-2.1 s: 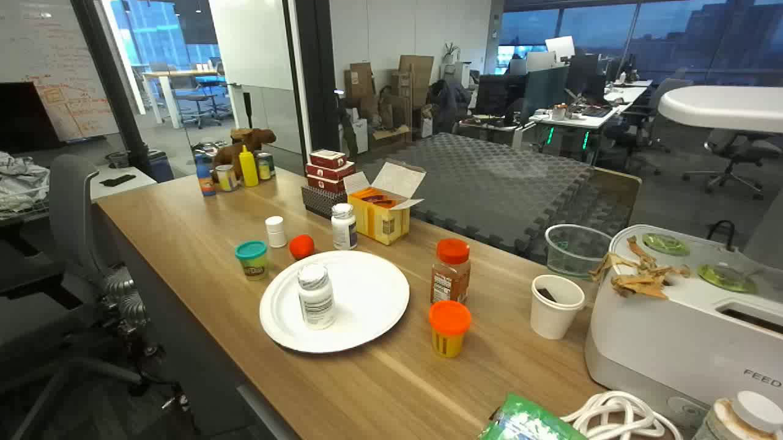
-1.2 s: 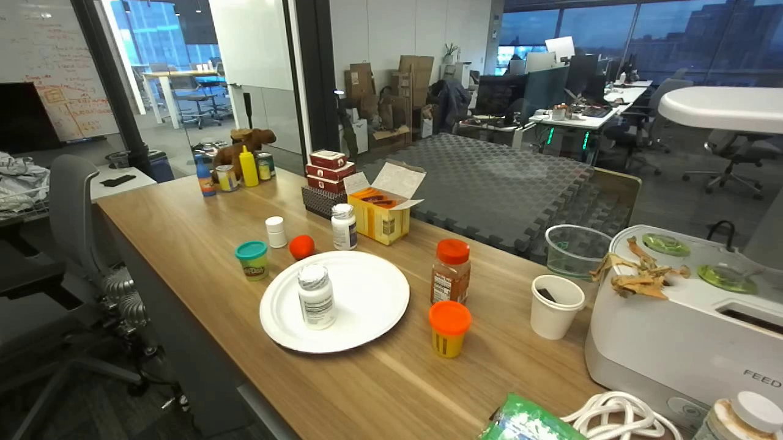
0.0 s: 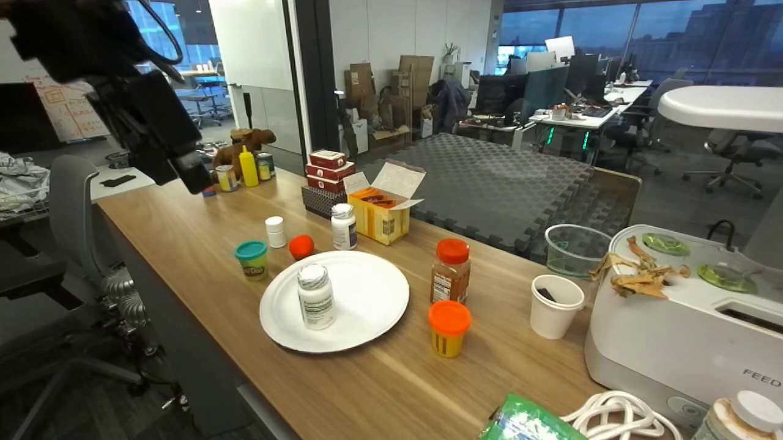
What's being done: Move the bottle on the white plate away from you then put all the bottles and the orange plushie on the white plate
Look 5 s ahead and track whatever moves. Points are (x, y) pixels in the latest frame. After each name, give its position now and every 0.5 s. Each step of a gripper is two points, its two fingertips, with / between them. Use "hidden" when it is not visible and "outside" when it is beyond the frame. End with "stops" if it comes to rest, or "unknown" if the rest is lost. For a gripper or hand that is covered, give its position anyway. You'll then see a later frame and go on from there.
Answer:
white pill bottle with white label: (316, 297) (316, 297) (316, 297) (316, 297) (316, 297) (316, 297) (316, 297) (336, 291) (355, 286) (373, 279) (380, 275)
gripper: (204, 186)/(170, 180) (262, 238)/(226, 225) (295, 261)/(259, 243) (303, 280)/(268, 258) (325, 276)/(289, 254) (322, 286)/(286, 263) (322, 296)/(299, 280) (326, 289)/(306, 276) (356, 278)/(334, 269) (384, 277)/(362, 268) (390, 267)/(364, 257)

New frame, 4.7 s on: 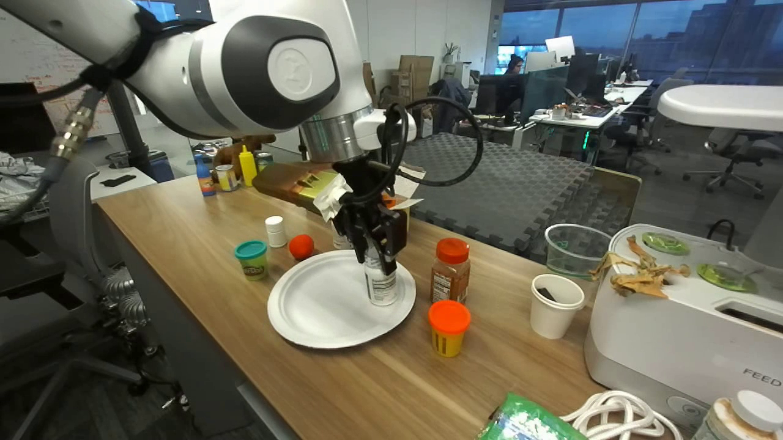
spice bottle with red lid: (450, 274) (450, 274) (450, 274) (450, 274) (450, 274) (450, 274) (450, 274) (449, 274) (448, 265) (421, 226) (378, 213)
gripper: (390, 271)/(366, 261) (394, 262)/(358, 248) (417, 197)/(372, 188) (418, 185)/(369, 179) (425, 195)/(374, 189) (460, 247)/(403, 234) (477, 265)/(420, 250) (469, 258)/(439, 250) (468, 255)/(438, 248) (450, 198)/(421, 194) (391, 191)/(365, 188)

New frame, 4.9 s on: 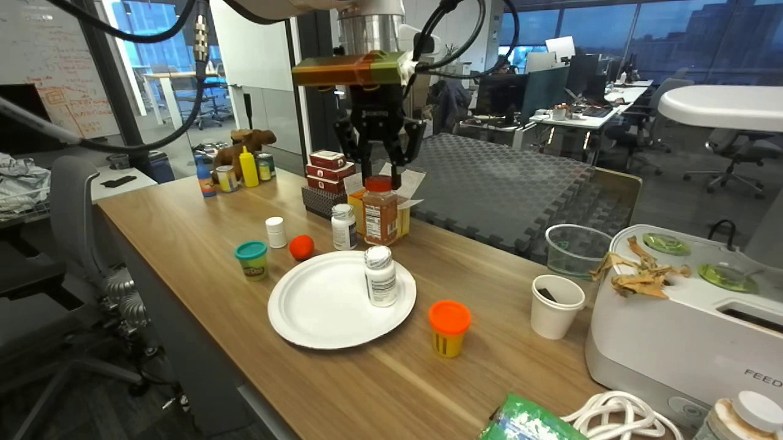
spice bottle with red lid: (380, 211) (366, 226) (362, 244) (360, 252) stops
gripper: (396, 189)/(370, 187) (381, 206)/(357, 203) (378, 219)/(353, 216) (379, 230)/(353, 225) (377, 229)/(345, 222) (380, 222)/(330, 213) (367, 212)/(318, 205) (357, 212)/(312, 208) (362, 220)/(324, 217) (357, 216)/(336, 215) (365, 212)/(343, 211)

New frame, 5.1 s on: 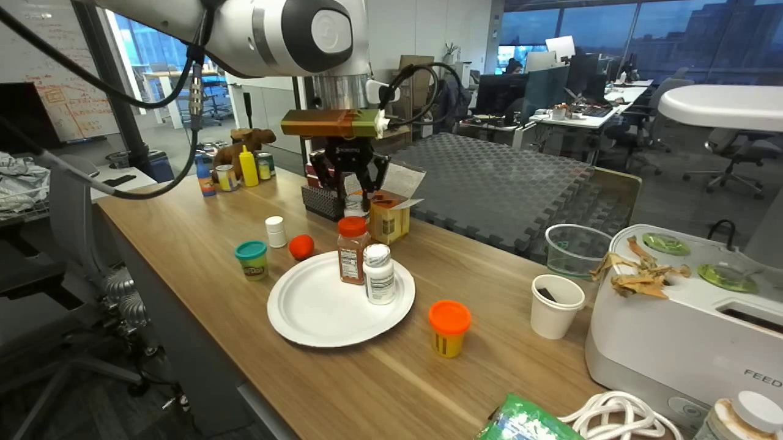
white pill bottle with purple label: (357, 218) (361, 198) (366, 215) (371, 234) (377, 253) (365, 283) (355, 297) stops
gripper: (367, 211)/(345, 209) (370, 189)/(347, 189) (396, 150)/(372, 153) (406, 188)/(380, 188) (385, 242)/(360, 236) (373, 276)/(349, 268) (363, 290)/(339, 280) (367, 296)/(331, 280) (382, 270)/(331, 253) (352, 193)/(303, 192) (295, 177)/(248, 178)

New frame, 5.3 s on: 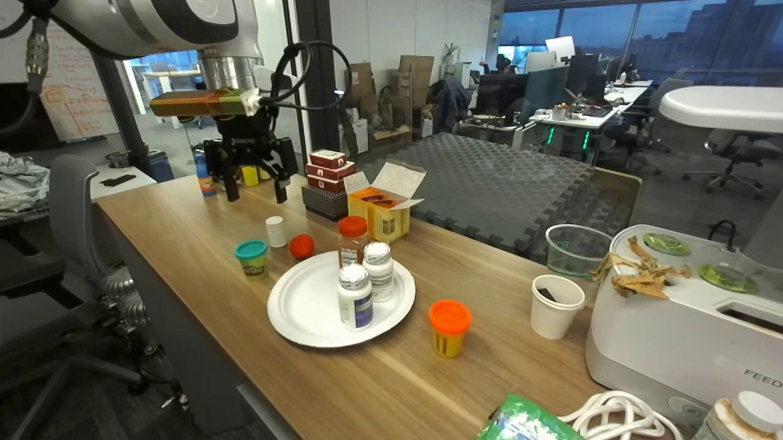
small plain white bottle: (275, 232) (275, 232) (275, 232) (277, 227) (280, 220) (294, 190) (310, 176) (316, 199) (325, 232) (327, 256) (326, 267)
gripper: (282, 201)/(236, 200) (279, 218)/(235, 215) (289, 219)/(246, 216) (292, 227)/(263, 224) (289, 222)/(272, 220) (305, 181)/(287, 181) (323, 166)/(304, 167) (322, 184)/(301, 184) (343, 228)/(323, 226) (337, 251)/(318, 246) (337, 262)/(317, 257)

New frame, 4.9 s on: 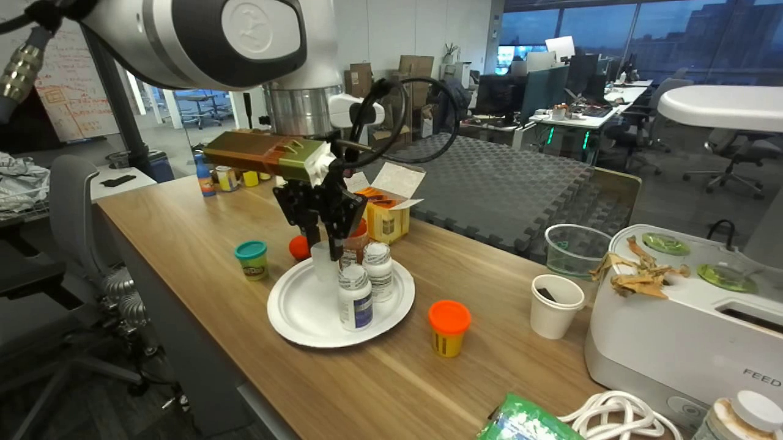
small plain white bottle: (325, 263) (328, 280) (329, 288) stops
gripper: (337, 258)/(317, 253) (339, 276)/(320, 270) (341, 285)/(322, 279) (357, 279)/(313, 266) (361, 255)/(313, 244) (374, 232)/(325, 223) (465, 260)/(411, 238) (493, 321)/(441, 284) (468, 345)/(422, 305) (464, 345)/(430, 316) (463, 334)/(438, 313)

